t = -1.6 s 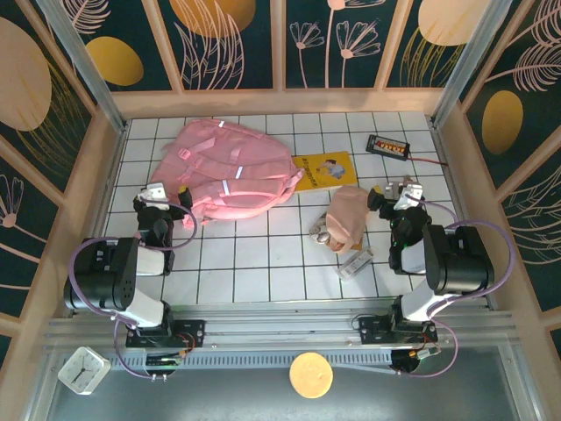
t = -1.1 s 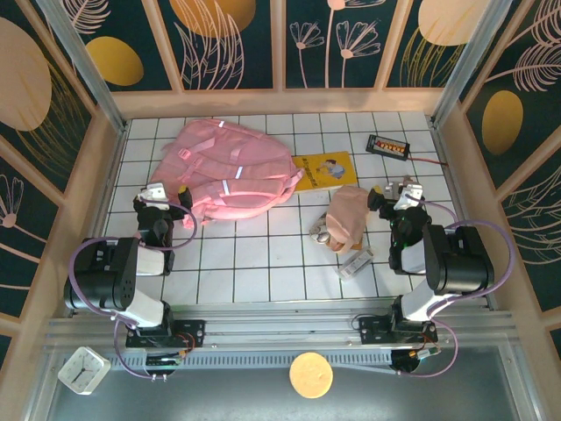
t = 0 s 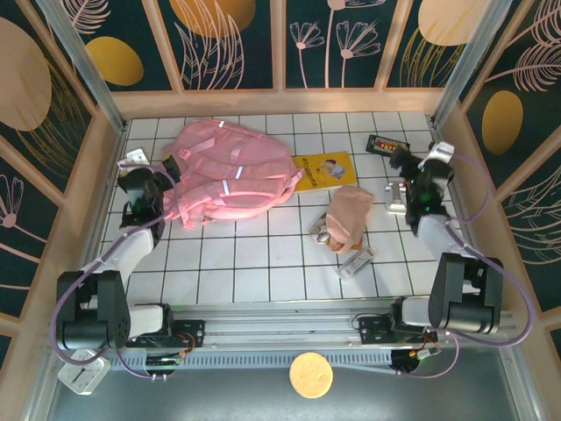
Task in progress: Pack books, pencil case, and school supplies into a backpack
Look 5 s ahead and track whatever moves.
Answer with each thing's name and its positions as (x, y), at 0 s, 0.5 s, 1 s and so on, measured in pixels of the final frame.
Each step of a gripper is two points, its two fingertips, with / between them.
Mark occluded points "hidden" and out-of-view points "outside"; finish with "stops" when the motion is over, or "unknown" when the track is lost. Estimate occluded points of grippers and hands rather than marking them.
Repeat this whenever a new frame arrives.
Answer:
pink backpack: (224, 171) (224, 171) (224, 171) (224, 171) (224, 171) (224, 171) (226, 169) (229, 167) (244, 169) stops
robot's left gripper: (133, 170)/(164, 157) (163, 173)/(189, 159) (238, 169)/(267, 174) (283, 171)/(307, 183) (270, 183)/(292, 196) (268, 188)/(288, 203) (276, 189)/(277, 190) (278, 160)/(279, 161) (274, 167)/(299, 171) (206, 220)/(228, 206) (218, 231)/(231, 205)
robot's right gripper: (402, 148)/(432, 158) (358, 130)/(380, 140) (321, 154)/(341, 164) (355, 160)/(374, 175) (353, 167)/(372, 181) (353, 170)/(371, 185) (353, 167)/(371, 182) (327, 171)/(347, 179) (311, 193)/(332, 199) (264, 212)/(286, 213) (260, 204)/(282, 207)

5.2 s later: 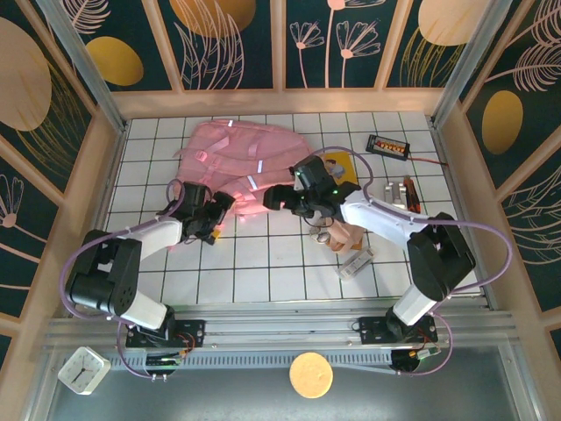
pink backpack: (245, 168) (245, 168) (235, 163) (219, 158) (201, 153) (188, 152) (198, 169) (206, 177) (213, 174) (220, 170) (222, 171)
robot's left gripper: (220, 229)/(232, 203) (222, 223)/(234, 198) (212, 221)/(227, 196) (191, 214)/(205, 189) (175, 222)/(186, 195) (162, 190)/(160, 165) (176, 184)/(169, 158) (192, 184)/(192, 180) (185, 156)/(185, 151) (189, 163)/(189, 158) (190, 168)/(190, 163)
robot's right gripper: (265, 202)/(287, 205) (300, 177)/(320, 186) (294, 168)/(295, 168) (254, 120)/(256, 118) (212, 104)/(213, 101) (223, 151)/(224, 148) (207, 178)/(207, 175) (253, 159)/(270, 134) (292, 183)/(301, 169) (285, 181)/(290, 166) (276, 177)/(280, 165)

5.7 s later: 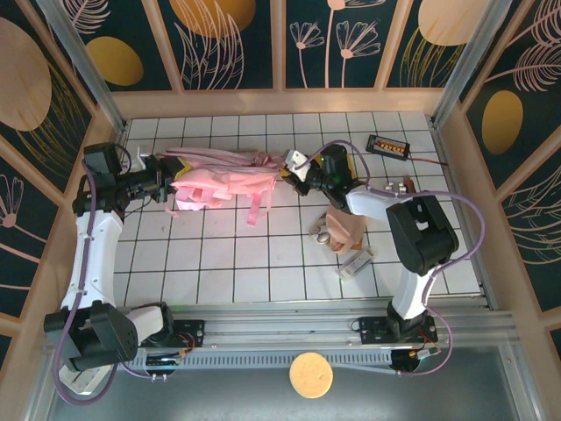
pink backpack: (222, 175) (223, 181) (223, 188) (225, 189) (226, 189) (224, 189) (230, 189) (257, 178) (264, 190) (264, 202) (264, 205)
yellow book: (322, 172) (322, 172) (322, 172) (322, 172) (322, 172) (322, 172) (322, 172) (341, 173) (349, 173) stops
robot's left gripper: (190, 170)/(191, 166) (188, 179)/(189, 175) (190, 194)/(191, 190) (195, 196)/(197, 192) (200, 198)/(201, 195) (200, 197)/(201, 193) (195, 208)/(208, 184) (213, 173)/(243, 163) (206, 177)/(238, 170) (269, 199)/(294, 207) (264, 213)/(286, 227)
robot's right gripper: (280, 171)/(281, 170) (287, 185)/(287, 184) (285, 193)/(285, 192) (274, 203)/(274, 203) (265, 206)/(265, 206) (248, 194)/(248, 193) (254, 196)/(254, 195) (287, 220)/(287, 220) (291, 222)/(292, 222) (301, 222)/(301, 222) (300, 222)/(306, 218)

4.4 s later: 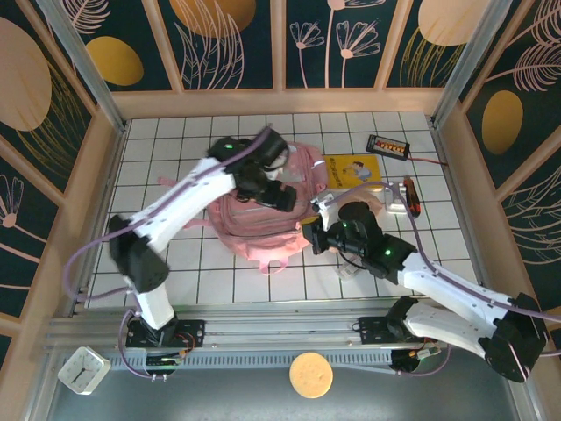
robot's left gripper: (258, 196)/(287, 203) (263, 211)/(286, 224) (287, 215)/(307, 231) (286, 215)/(298, 227) (292, 222)/(293, 222) (289, 156)/(289, 156) (287, 171)/(287, 171) (294, 178)/(294, 178) stops
robot's right gripper: (299, 224)/(299, 223) (303, 220)/(303, 220) (309, 215)/(327, 211) (319, 208)/(337, 206) (319, 207)/(337, 205) (302, 200)/(321, 197) (290, 185)/(308, 187) (299, 209)/(317, 213) (301, 224)/(316, 226) (308, 222)/(317, 224) (316, 217)/(327, 218)

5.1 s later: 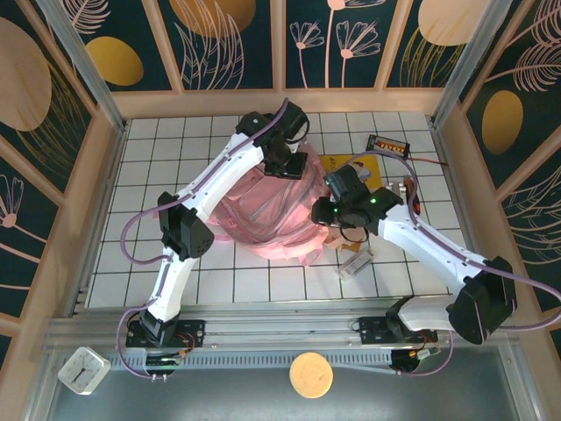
pink backpack: (267, 198) (264, 196) (262, 196) (260, 195) (261, 190) (262, 186) (266, 182) (274, 177) (278, 180) (280, 182) (283, 175)
robot's left gripper: (296, 175)/(297, 175) (292, 168)/(293, 168) (288, 165)/(289, 164) (286, 163)/(287, 163) (286, 163)/(287, 163) (284, 158)/(285, 158) (291, 145)/(292, 145) (298, 140)/(298, 140) (302, 147)/(303, 147) (302, 149)/(302, 149) (247, 171)/(263, 166)
robot's right gripper: (314, 214)/(324, 215) (308, 214)/(318, 214) (306, 214)/(315, 214) (302, 219)/(313, 216) (308, 217)/(310, 217) (302, 214)/(303, 214) (278, 224)/(278, 224) (258, 215)/(259, 215) (305, 188)/(320, 192) (304, 191)/(309, 192) (294, 153)/(295, 153)

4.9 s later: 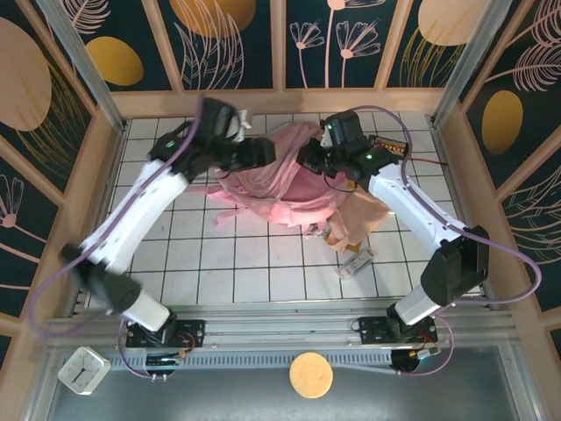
robot's left gripper: (257, 157)/(276, 152) (257, 208)/(266, 206) (260, 204)/(273, 204) (261, 206)/(269, 207) (269, 204)/(269, 204) (251, 218)/(251, 218) (252, 195)/(269, 199) (263, 199)/(279, 204) (272, 204)/(286, 209) (270, 198)/(283, 204) (269, 201)/(280, 208)

